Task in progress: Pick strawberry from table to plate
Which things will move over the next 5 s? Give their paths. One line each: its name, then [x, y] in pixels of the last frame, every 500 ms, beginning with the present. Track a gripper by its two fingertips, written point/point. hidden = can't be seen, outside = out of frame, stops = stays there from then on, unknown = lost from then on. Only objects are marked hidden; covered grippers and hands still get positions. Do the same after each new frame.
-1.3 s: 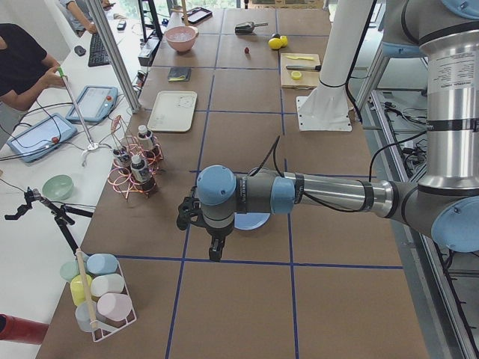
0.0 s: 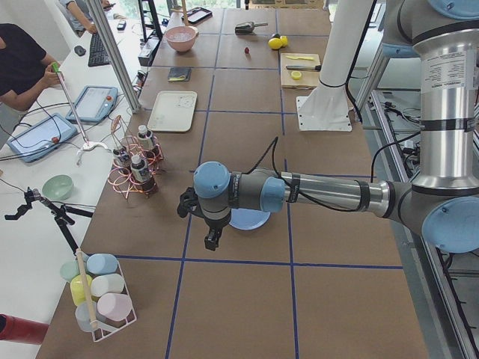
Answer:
blue plate: [249, 212] [249, 211] [249, 210] [248, 209] [248, 200] [247, 175] [247, 137] [246, 108] stops
robot's left gripper: [216, 245]/[226, 220] [226, 242]/[237, 221] [230, 238]/[239, 218] [231, 237]/[240, 219] [236, 227]/[237, 225] [238, 193]/[239, 192] [234, 154]/[234, 153] [247, 123]/[247, 122] [250, 120]/[250, 119] [250, 124]/[250, 123] [251, 123]/[250, 118]

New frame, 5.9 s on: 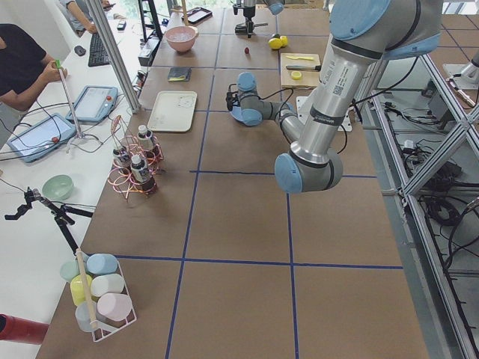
red strawberry: [247, 50] [247, 50] [247, 50] [247, 50] [247, 50] [247, 50] [246, 59] [246, 71] [245, 83] hidden hidden
reacher stick with green handle: [73, 111] [73, 112] [74, 113] [78, 111] [85, 108] [92, 104] stops
robot's left gripper: [251, 121]/[250, 108] [250, 121]/[250, 108] [250, 122]/[249, 108] [250, 122]/[249, 109] [250, 122]/[249, 109] [250, 122]/[249, 109] [249, 122]/[249, 109] [246, 131]/[247, 117] [246, 139]/[247, 125] stops
robot's right gripper: [249, 39]/[247, 33] [248, 48]/[247, 42] [248, 53]/[247, 47] [246, 55]/[246, 49] [246, 56]/[246, 50] [246, 55]/[246, 52] [244, 56]/[244, 54] [240, 71]/[242, 70] [244, 92]/[246, 91] [247, 107]/[250, 104] [248, 111]/[251, 108]

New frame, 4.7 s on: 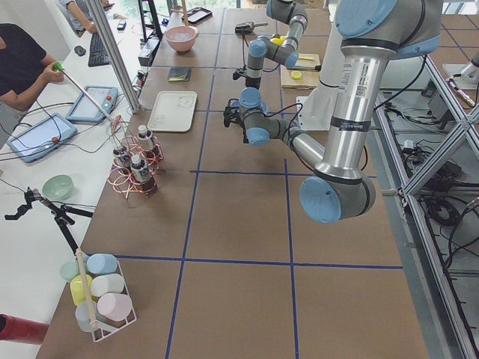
robot's left gripper: [246, 141]/[247, 127] [246, 141]/[247, 127] [246, 141]/[248, 127] [246, 141]/[248, 127] [246, 141]/[248, 126] [246, 141]/[248, 127] [241, 154]/[245, 139] [231, 175]/[239, 161] [217, 209]/[228, 193] [200, 233]/[212, 210] [222, 242]/[229, 217]
robot's right gripper: [248, 110]/[251, 107] [248, 112]/[250, 109] [247, 113]/[249, 110] [247, 113]/[249, 110] [245, 114]/[250, 108] [241, 105]/[249, 97] [244, 76]/[249, 69] [245, 51]/[247, 43] [244, 30]/[243, 23] [243, 20]/[242, 13] [244, 14]/[242, 8]

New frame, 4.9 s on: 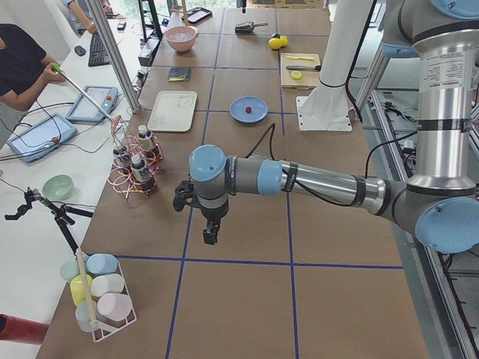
robot's left gripper: [214, 241]/[222, 216] [229, 247]/[234, 220] [223, 248]/[229, 222] [211, 248]/[218, 223] [213, 252]/[219, 226] [221, 260]/[228, 234] [226, 262]/[233, 236] stops

